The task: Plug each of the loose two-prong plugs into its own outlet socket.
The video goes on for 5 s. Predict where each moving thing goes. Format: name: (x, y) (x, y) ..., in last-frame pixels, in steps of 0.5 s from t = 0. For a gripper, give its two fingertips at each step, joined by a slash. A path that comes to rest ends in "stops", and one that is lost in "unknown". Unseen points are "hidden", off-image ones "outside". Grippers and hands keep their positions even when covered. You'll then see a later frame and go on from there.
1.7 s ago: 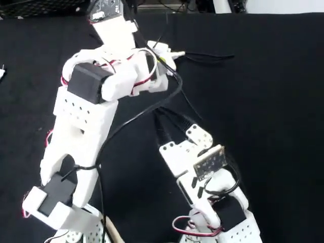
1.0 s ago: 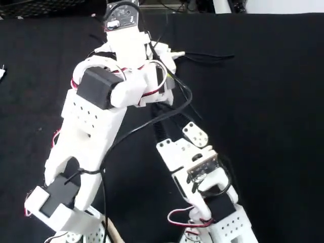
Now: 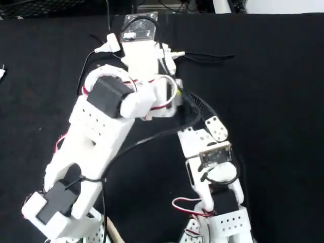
left gripper: (178, 99)/(166, 100) (145, 112)/(133, 112) (112, 125)/(99, 124) (122, 133)/(95, 133) (114, 124)/(75, 133) (85, 106)/(42, 123) (51, 93)/(12, 111) (22, 87)/(0, 105) (13, 99)/(0, 110) (13, 111)/(3, 112) (24, 102)/(16, 104)
right gripper: (181, 93)/(186, 92) (177, 110)/(182, 109) (174, 128)/(178, 126) (174, 128)/(178, 126) (174, 128)/(178, 126) (172, 129)/(177, 126) (169, 129)/(176, 126) (166, 131)/(175, 125) stops

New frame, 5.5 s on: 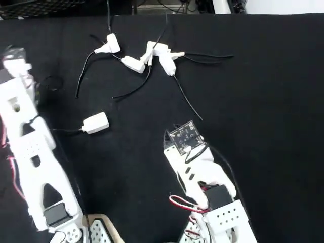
white two-prong plug with black cord: hidden hidden hidden hidden (141, 135) (135, 143) stops
left gripper: (36, 94)/(29, 95) (39, 81)/(32, 82) (80, 93)/(73, 93) (122, 135)/(114, 133) (135, 148)/(128, 144) (163, 174)/(127, 144) (108, 109)/(58, 132) (84, 127)/(40, 152) (92, 138)/(49, 158) stops
right gripper: (166, 130)/(174, 124) (166, 130)/(174, 124) (166, 130)/(174, 124) (166, 130)/(174, 124) (170, 129)/(179, 123) (170, 129)/(179, 123) (156, 126)/(166, 120) (146, 127)/(155, 122) (139, 117)/(152, 115) (126, 133)/(143, 136) (126, 140)/(142, 145)

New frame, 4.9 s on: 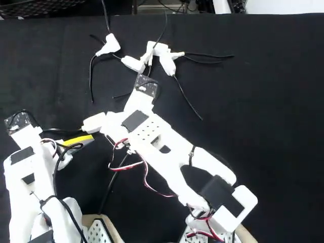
white two-prong plug with black cord: (135, 143) (135, 143) (133, 142) (131, 142) (130, 141) (125, 119) hidden hidden (123, 107) (132, 109) (132, 112)
left gripper: (93, 137)/(50, 159) (93, 137)/(50, 159) (93, 137)/(50, 159) (93, 137)/(50, 159) (93, 137)/(50, 159) (93, 137)/(50, 159) (106, 133)/(62, 148) (123, 126)/(76, 134) (138, 116)/(87, 120) (143, 127)/(89, 117) (139, 126)/(85, 119)
right gripper: (126, 140)/(142, 146) (130, 137)/(145, 143) (129, 136)/(142, 141) (128, 136)/(139, 139) (127, 135)/(136, 137) (122, 114)/(131, 114) (110, 102)/(119, 101) (107, 99)/(116, 96) (118, 103)/(127, 101) (127, 104)/(136, 102) (127, 108)/(136, 106)

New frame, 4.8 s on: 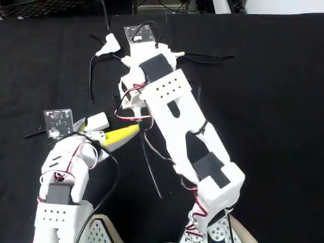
white two-prong plug with black cord: (136, 110) (126, 116) (123, 117) (129, 111) (127, 109) (134, 110) (139, 110) hidden hidden hidden (137, 101)
left gripper: (139, 127)/(86, 118) (138, 126)/(85, 120) (136, 126)/(84, 120) (134, 125)/(83, 119) (136, 125)/(84, 120) (124, 120)/(72, 121) (114, 115)/(63, 122) (112, 112)/(63, 123) stops
right gripper: (131, 105)/(140, 103) (121, 112)/(130, 109) (117, 113)/(126, 110) (124, 107)/(133, 104) (132, 104)/(142, 100) (133, 106)/(143, 102) (132, 108)/(143, 104) (127, 109)/(138, 104) (130, 104)/(141, 100) (132, 107)/(141, 103) (132, 99)/(141, 95)

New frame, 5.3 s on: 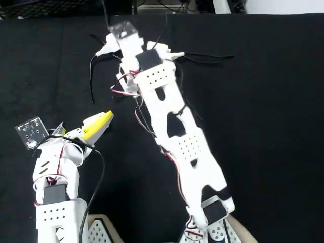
white two-prong plug with black cord: (134, 90) (125, 100) (114, 109) hidden hidden hidden hidden hidden hidden hidden hidden
left gripper: (112, 112)/(63, 123) (113, 112)/(64, 122) (116, 114)/(67, 122) (117, 114)/(67, 122) (117, 116)/(67, 122) (116, 113)/(66, 121) (102, 117)/(53, 131) (88, 121)/(39, 141) (79, 122)/(31, 144) (62, 121)/(17, 145) (57, 104)/(9, 129)
right gripper: (129, 88)/(138, 84) (119, 98)/(128, 94) (107, 108)/(115, 102) (100, 112)/(108, 106) (104, 111)/(112, 106) (120, 94)/(129, 90) (114, 104)/(119, 98) (108, 114)/(109, 106) (106, 112)/(107, 103) (116, 107)/(118, 98) (118, 109)/(121, 101)

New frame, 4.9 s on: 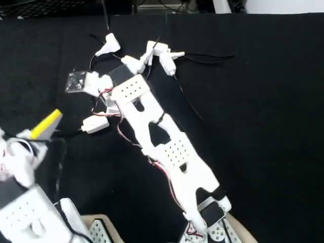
white outlet socket with black cord: (96, 123) (96, 123) (96, 123) (95, 117) (95, 116) (97, 115) (105, 117) (110, 131) (124, 141) (138, 151) (143, 150)
left gripper: (59, 110)/(10, 136) (56, 93)/(14, 110) (83, 125)/(48, 118) (91, 129)/(63, 114) (95, 142)/(78, 112) (92, 136)/(85, 112) (96, 128)/(93, 112) (99, 141)/(97, 125) (114, 151)/(113, 135) (130, 160)/(129, 145) (136, 179)/(131, 145)
right gripper: (114, 112)/(116, 103) (131, 102)/(137, 95) (137, 99)/(143, 92) (143, 96)/(150, 90) (150, 93)/(157, 87) (154, 92)/(161, 85) (154, 92)/(161, 85) (155, 92)/(162, 85) (165, 90)/(172, 84) (175, 89)/(182, 83) (185, 87)/(192, 81)

